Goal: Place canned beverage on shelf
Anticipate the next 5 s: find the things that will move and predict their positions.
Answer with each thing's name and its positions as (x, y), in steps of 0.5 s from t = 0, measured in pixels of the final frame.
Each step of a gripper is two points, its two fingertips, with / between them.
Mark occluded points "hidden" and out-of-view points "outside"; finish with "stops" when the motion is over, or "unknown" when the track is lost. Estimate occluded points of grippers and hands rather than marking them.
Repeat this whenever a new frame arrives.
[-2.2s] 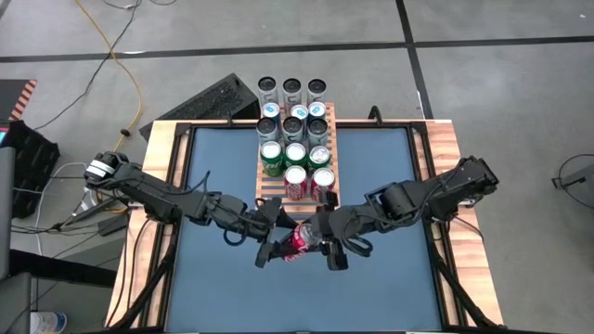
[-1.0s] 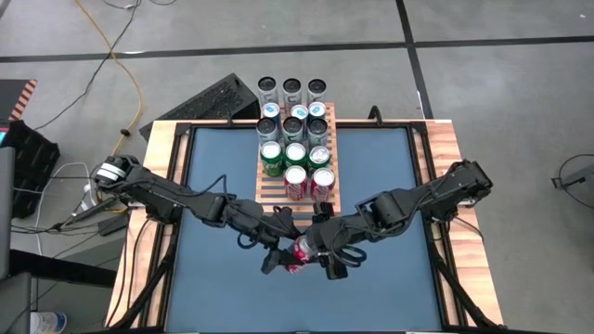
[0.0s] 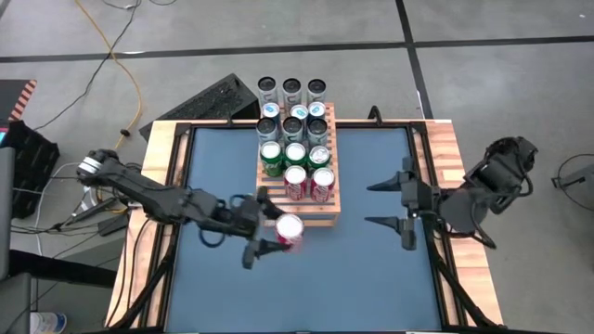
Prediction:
red soda can: (290, 232) (258, 207) (258, 199) (258, 193) (260, 186) (264, 182) (262, 178) (263, 186) stops
robot's left gripper: (300, 221)/(296, 245) (259, 191)/(259, 213) (264, 187)/(259, 206) (263, 181)/(259, 201) (265, 175)/(262, 194) (267, 170)/(265, 189) (266, 168)/(264, 185) (266, 173)/(263, 190) (268, 171)/(269, 191) stops

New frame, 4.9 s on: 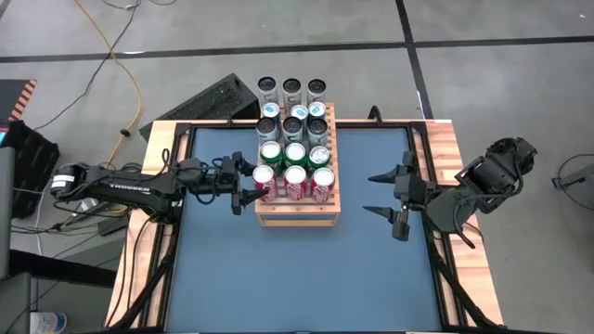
robot's left gripper: (268, 173)/(269, 192) (269, 173)/(270, 192) (270, 173)/(270, 193) (268, 170)/(271, 189) (269, 174)/(270, 194) (268, 170)/(270, 191) (269, 171)/(270, 193) (267, 169)/(268, 192) (250, 165)/(253, 187) (229, 158)/(223, 179) (205, 156)/(186, 184)
robot's right gripper: (365, 206)/(370, 181) (365, 207)/(369, 182) (365, 207)/(369, 182) (365, 207)/(369, 182) (365, 207)/(369, 182) (366, 208)/(369, 183) (366, 212)/(369, 187) (366, 213)/(369, 188) (366, 214)/(369, 190) (352, 214)/(358, 189) (389, 170)/(396, 143)

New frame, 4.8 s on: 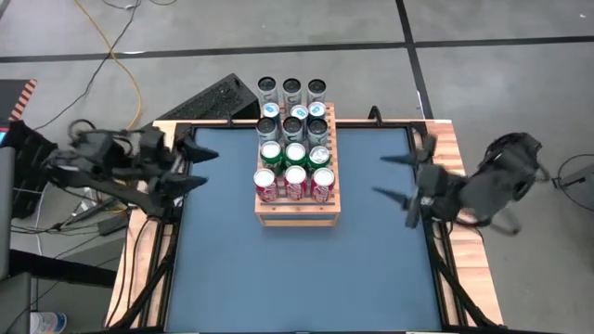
robot's left gripper: (220, 153)/(211, 176) (202, 152)/(181, 178) (198, 165)/(182, 191) (198, 166)/(187, 188) (220, 182)/(212, 202) (226, 186)/(220, 205) (231, 189)/(226, 207) (233, 195)/(228, 215) (233, 198)/(228, 220) (235, 202)/(231, 223) (235, 202)/(231, 224)
robot's right gripper: (372, 191)/(378, 164) (403, 154)/(409, 130) (417, 143)/(420, 125) (428, 150)/(425, 133) (415, 168)/(412, 153) (399, 186)/(397, 170) (381, 203)/(381, 187) (374, 217)/(374, 199) (369, 218)/(369, 200) stops

